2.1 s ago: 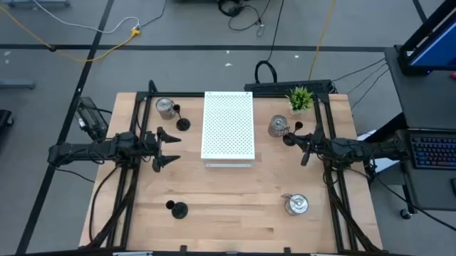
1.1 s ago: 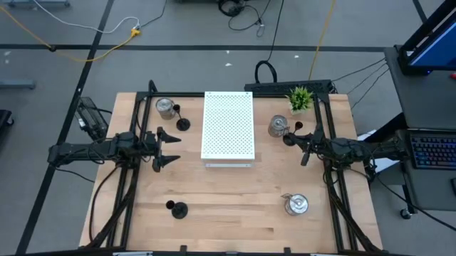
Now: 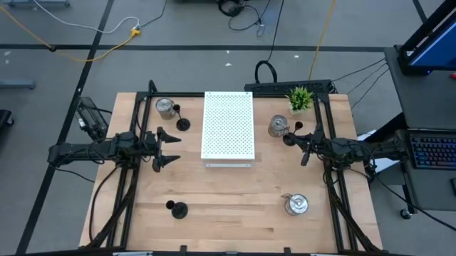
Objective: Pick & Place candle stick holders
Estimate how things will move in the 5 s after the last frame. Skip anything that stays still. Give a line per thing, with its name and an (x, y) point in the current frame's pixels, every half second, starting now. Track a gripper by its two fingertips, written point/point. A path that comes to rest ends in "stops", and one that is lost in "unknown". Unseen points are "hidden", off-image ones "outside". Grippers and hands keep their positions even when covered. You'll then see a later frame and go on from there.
robot's left gripper: (181, 141)/(180, 157) (181, 139)/(181, 154) (180, 135)/(181, 152) (180, 135)/(181, 151) (180, 136)/(181, 151) (181, 138)/(181, 149) (180, 136)/(178, 145) (173, 118)/(174, 127) (172, 105)/(182, 112) (165, 103)/(179, 106) (166, 96)/(180, 98)

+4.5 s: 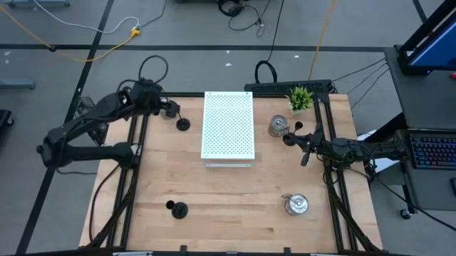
robot's left gripper: (165, 103)/(179, 106) (166, 96)/(180, 98) (174, 103)/(186, 106) (168, 116)/(181, 123) (168, 115)/(182, 122) (173, 122)/(187, 129) (176, 120)/(190, 127) (176, 114)/(190, 121) (179, 114)/(192, 121) (179, 114)/(191, 121) (182, 115)/(187, 118)

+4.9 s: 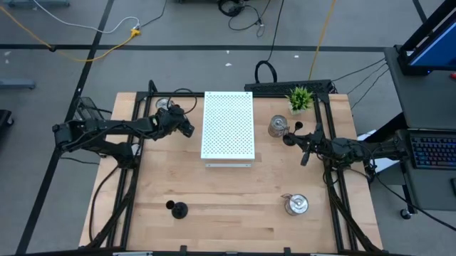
black candlestick holder: (182, 119) (182, 119) (183, 118) (180, 110) (181, 102) (192, 99) (209, 105) (220, 110) (223, 116) (224, 119) (225, 121)
robot's left gripper: (182, 115)/(188, 119) (185, 117)/(185, 117) (186, 116)/(186, 116) (182, 107)/(182, 107) (180, 93)/(181, 93) (193, 94)/(193, 95) (214, 100)/(214, 100) (225, 106)/(226, 107) (227, 113)/(227, 114) (227, 117)/(227, 118) (227, 119)/(228, 120)
robot's right gripper: (291, 137)/(291, 137) (291, 137)/(291, 137) (291, 137)/(291, 137) (291, 138)/(291, 138) (291, 136)/(291, 136) (292, 132)/(292, 132) (291, 129)/(291, 129) (277, 129)/(277, 129) (265, 131)/(265, 131) (248, 130)/(248, 130) (236, 128)/(237, 123)

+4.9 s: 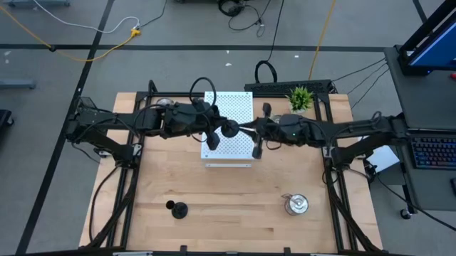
black candlestick holder: (224, 120) (228, 123) (233, 125) (235, 126) (235, 126) (237, 121) (238, 109) (239, 96) (243, 89) stops
robot's left gripper: (227, 119)/(227, 119) (232, 122)/(232, 122) (238, 124)/(238, 124) (238, 124)/(238, 125) (238, 125)/(238, 127) (233, 124)/(237, 135) (207, 125)/(213, 136) (200, 122)/(207, 132) (194, 115)/(201, 124) stops
robot's right gripper: (237, 128)/(238, 125) (232, 132)/(235, 121) (234, 130)/(236, 122) (234, 129)/(234, 127) (234, 129)/(234, 129) (235, 124)/(235, 124) (237, 103)/(237, 103) (237, 95)/(237, 95) (243, 92)/(243, 92) stops

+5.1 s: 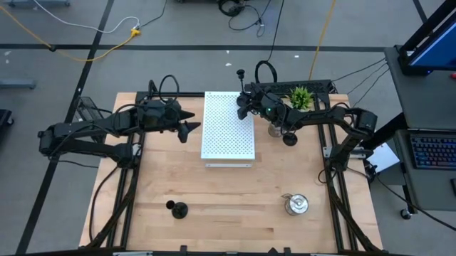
robot's right gripper: (241, 93)/(241, 93) (241, 94)/(242, 93) (239, 95)/(240, 94) (236, 98)/(241, 94) (241, 101)/(247, 94) (251, 108)/(257, 100) (265, 131)/(268, 121) (277, 153)/(279, 143) (293, 157)/(298, 150) (293, 155)/(300, 150) (293, 148)/(300, 145)

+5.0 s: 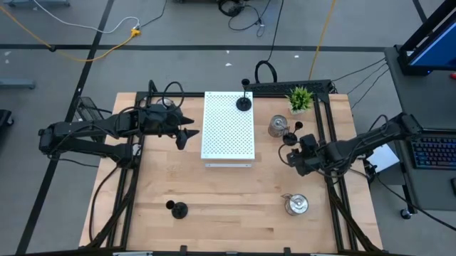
black candlestick holder: (293, 134) (293, 134) (293, 134) (293, 134) (294, 134) (297, 133) (300, 132) (301, 129) (297, 122) (287, 114) (267, 122)
robot's right gripper: (293, 148)/(300, 145) (291, 143)/(299, 141) (292, 138)/(300, 136) (290, 135)/(297, 133) (291, 131)/(299, 131) (293, 131)/(299, 131) (297, 130)/(298, 130) (292, 130)/(292, 130) (294, 121)/(294, 121) (284, 111)/(285, 110) (256, 123)/(256, 122)

